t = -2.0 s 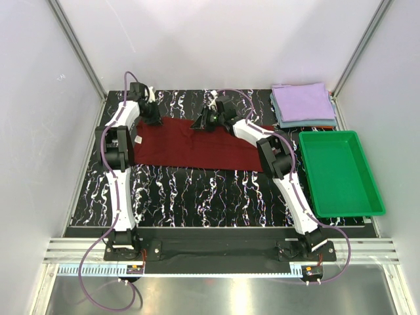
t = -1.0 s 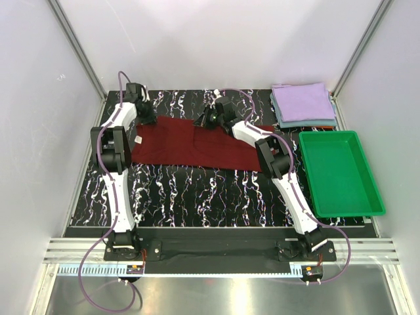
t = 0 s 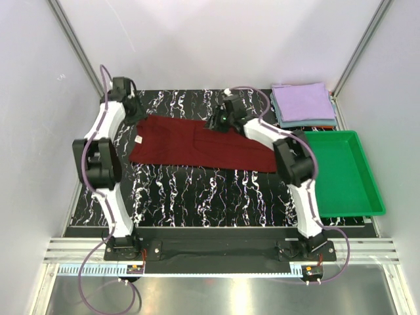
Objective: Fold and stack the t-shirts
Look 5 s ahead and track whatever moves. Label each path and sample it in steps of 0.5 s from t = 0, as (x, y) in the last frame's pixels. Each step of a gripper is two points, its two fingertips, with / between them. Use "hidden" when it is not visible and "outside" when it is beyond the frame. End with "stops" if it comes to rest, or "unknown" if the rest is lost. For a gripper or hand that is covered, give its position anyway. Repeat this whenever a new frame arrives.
dark red t-shirt: (201, 143) (201, 143) (201, 144) (201, 145) (201, 145) (201, 144) (203, 142) (206, 146) (208, 154) stops
left gripper: (146, 117)/(135, 125) (141, 148)/(130, 156) (134, 151)/(122, 159) (132, 151)/(120, 160) (138, 159)/(130, 167) (133, 147)/(129, 151) (135, 130)/(132, 133) (141, 122)/(136, 127) (146, 119)/(137, 128) (152, 119)/(144, 127) (159, 120)/(154, 126)
right gripper: (205, 125)/(213, 130) (227, 144)/(237, 147) (243, 160)/(253, 163) (250, 169)/(260, 173) (252, 167)/(261, 172) (247, 152)/(257, 156) (245, 148)/(255, 151) (245, 161)/(255, 163) (242, 173)/(253, 175) (241, 176)/(252, 179) (240, 181)/(250, 185)

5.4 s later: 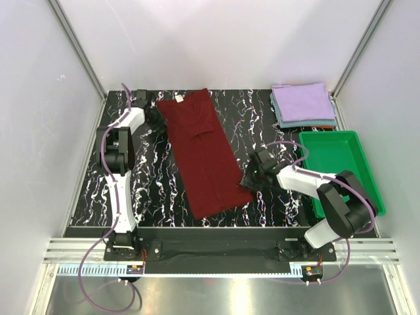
left gripper: (166, 121)/(163, 125) (165, 128)/(156, 135) (171, 172)/(158, 179) (183, 198)/(169, 206) (194, 204)/(181, 211) (198, 208)/(186, 214) (194, 212)/(185, 217) (188, 216)/(183, 219) (183, 219)/(180, 222) (182, 215)/(180, 216) (177, 187)/(175, 189)
right gripper: (240, 185)/(249, 190) (232, 184)/(243, 188) (241, 189)/(252, 192) (244, 200)/(254, 202) (243, 199)/(253, 202) (243, 198)/(249, 200) (243, 202)/(249, 204) (244, 207)/(248, 209) (245, 212)/(248, 214) (246, 207)/(248, 209) (237, 179)/(240, 180)

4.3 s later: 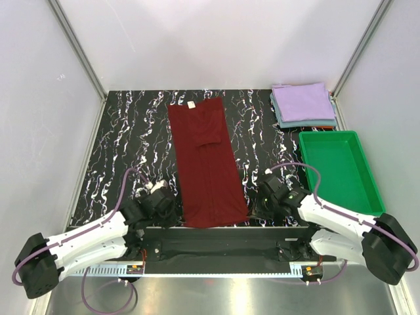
dark red t-shirt: (206, 164) (203, 154) (202, 144) (201, 140) (201, 136) (201, 135) (201, 134) (201, 134) (202, 134) (202, 139) (204, 150)
left gripper: (184, 222)/(182, 223) (179, 200)/(177, 202) (174, 161)/(172, 162) (172, 149)/(170, 150) (170, 138)/(167, 140) (168, 135)/(161, 139) (168, 135)/(157, 141) (175, 152)/(166, 158) (181, 167)/(174, 171) (178, 172)/(175, 174) (176, 186)/(174, 187)
right gripper: (248, 215)/(251, 217) (241, 191)/(244, 193) (229, 154)/(232, 155) (227, 139)/(230, 140) (225, 126)/(228, 127) (228, 125)/(235, 127) (231, 128)/(242, 129) (232, 142)/(242, 144) (233, 163)/(240, 165) (236, 169)/(238, 170) (238, 182)/(240, 183)

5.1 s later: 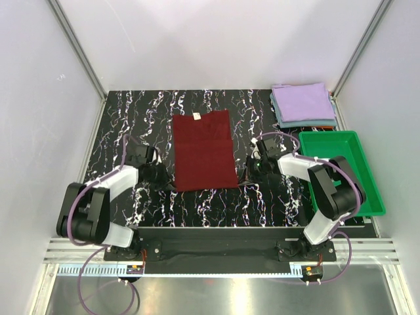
dark red t-shirt: (204, 152) (205, 152) (205, 152) (205, 151) (205, 150) (206, 151) (206, 155) (207, 157) (208, 158) stops
left gripper: (176, 188)/(174, 189) (177, 182)/(167, 188) (181, 180)/(171, 184) (182, 178)/(174, 181) (182, 177)/(177, 179) (182, 180)/(178, 182) (181, 189)/(173, 193) (181, 192)/(175, 195) (180, 193)/(178, 195) (180, 194)/(177, 196) (184, 192)/(173, 199)
right gripper: (239, 184)/(241, 185) (238, 177)/(249, 179) (237, 181)/(245, 183) (238, 180)/(244, 182) (238, 178)/(242, 179) (239, 179)/(242, 180) (238, 183)/(247, 186) (240, 186)/(246, 188) (242, 188)/(245, 190) (243, 191)/(247, 194) (241, 190)/(251, 197)

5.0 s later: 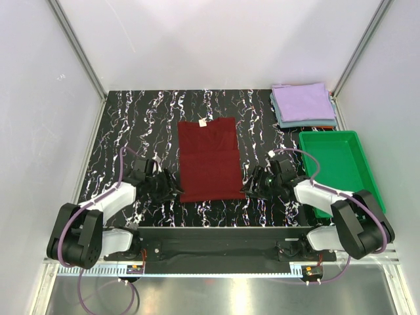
dark red t-shirt: (209, 160) (209, 160) (209, 160) (211, 163) (211, 158) (212, 147) (213, 135) (207, 129) (207, 129) (207, 130) (206, 146)
left gripper: (184, 192)/(173, 199) (184, 196)/(173, 201) (182, 198)/(176, 201) (180, 198)/(177, 200) (177, 180)/(175, 182) (180, 137)/(178, 138) (181, 111)/(179, 113) (179, 106)/(177, 108) (179, 118)/(172, 121) (182, 139)/(174, 142) (180, 155)/(172, 158)
right gripper: (241, 190)/(251, 197) (240, 193)/(250, 198) (237, 193)/(248, 199) (243, 197)/(249, 200) (247, 189)/(249, 190) (244, 139)/(246, 140) (241, 113)/(244, 114) (230, 107)/(239, 112) (230, 124)/(241, 130) (232, 140)/(241, 144) (226, 163)/(238, 167)

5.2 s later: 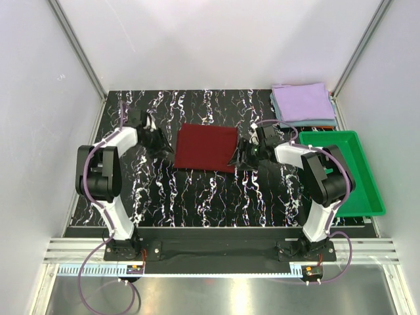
left gripper: (174, 152)/(164, 157) (180, 140)/(171, 144) (185, 130)/(177, 133) (184, 129)/(177, 133) (184, 128)/(176, 134) (183, 134)/(174, 139) (183, 139)/(172, 145) (182, 145)/(171, 151) (185, 152)/(174, 159) stops
right gripper: (228, 164)/(240, 169) (227, 148)/(239, 153) (228, 134)/(239, 138) (236, 130)/(242, 134) (238, 130)/(243, 133) (235, 130)/(243, 133) (231, 130)/(243, 134) (227, 130)/(242, 133) (226, 131)/(240, 134) (227, 136)/(239, 137) (230, 138)/(239, 138)

